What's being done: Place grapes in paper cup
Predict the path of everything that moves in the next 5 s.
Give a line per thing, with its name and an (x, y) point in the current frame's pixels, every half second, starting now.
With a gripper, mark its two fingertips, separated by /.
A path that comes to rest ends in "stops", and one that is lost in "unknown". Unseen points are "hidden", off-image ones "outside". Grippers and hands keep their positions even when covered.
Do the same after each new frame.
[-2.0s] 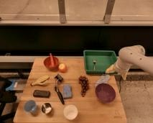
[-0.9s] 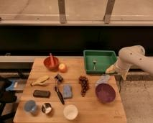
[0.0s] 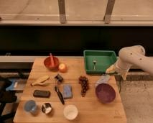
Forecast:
bunch of red grapes: (84, 85) (84, 85) (84, 85) (84, 85) (84, 85) (84, 85) (84, 85) (84, 85) (83, 85) (81, 83) (80, 80)
robot's right gripper: (109, 72)/(125, 78) (104, 72)/(121, 76) (89, 74)/(106, 74) (77, 81)/(93, 77) (75, 77)/(90, 74) (76, 76)/(90, 73) (75, 81)/(89, 79) (76, 85)/(87, 84) (81, 84)/(83, 84) (82, 82)/(83, 82) (81, 79)/(82, 79)

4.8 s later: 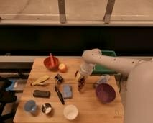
bunch of red grapes: (80, 80) (78, 80) (76, 80) (72, 83) (69, 84) (68, 87) (67, 91) (68, 97) (69, 101) (69, 104) (69, 106)
robot's right gripper: (82, 79)/(83, 79) (80, 79)/(81, 79) (78, 79)/(79, 79) (73, 82)/(74, 82) (71, 84)/(71, 83) (71, 84)/(71, 83) (69, 90)/(69, 90) (69, 95)/(70, 94) (69, 99)/(73, 98) (65, 104)/(74, 101) (65, 107)/(74, 103)

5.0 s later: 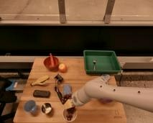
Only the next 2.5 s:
robot's right gripper: (65, 107)/(74, 103) (64, 107)/(72, 103) (65, 107)/(70, 104) (70, 106)/(70, 106) (68, 107)/(71, 105) (64, 108)/(72, 102)

